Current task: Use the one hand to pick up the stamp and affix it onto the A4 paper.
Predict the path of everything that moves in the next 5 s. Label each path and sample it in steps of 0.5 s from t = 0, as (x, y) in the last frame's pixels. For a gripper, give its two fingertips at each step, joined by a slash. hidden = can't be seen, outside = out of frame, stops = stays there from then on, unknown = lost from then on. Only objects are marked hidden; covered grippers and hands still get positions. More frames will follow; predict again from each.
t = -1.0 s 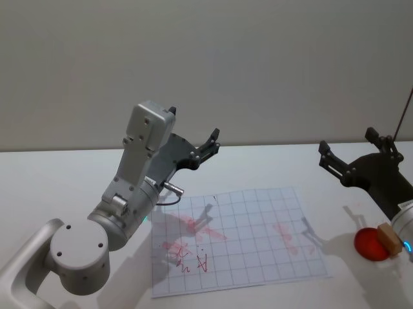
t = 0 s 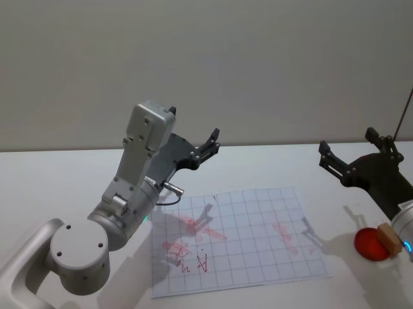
wooden block stamp: (389, 239) (389, 239) (389, 239) (389, 239) (389, 239) (389, 239) (389, 239) (385, 225) (350, 192) (298, 193) (267, 230)
robot's right gripper: (322, 148)/(366, 134) (344, 162)/(387, 149) (360, 193)/(403, 180) (373, 225)/outside (375, 242)/outside (374, 242)/(405, 230) (382, 239)/(395, 235) (380, 227)/(389, 223) (346, 195)/(354, 191) (295, 196)/(302, 191) (253, 237)/(259, 231)

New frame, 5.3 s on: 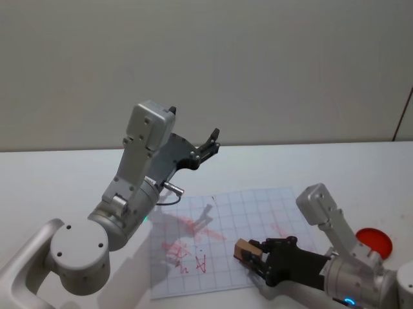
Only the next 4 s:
wooden block stamp: (248, 252) (245, 255) (246, 217) (271, 182) (322, 179) (363, 203) (382, 223) (380, 234) (377, 238)
robot's right gripper: (245, 256)/(250, 249) (241, 262)/(246, 255) (238, 230)/(244, 223) (264, 180)/(271, 174) (317, 177)/(326, 171) (367, 210)/(376, 206) (377, 225)/(387, 221) (375, 235)/(384, 232) (370, 240)/(380, 235)

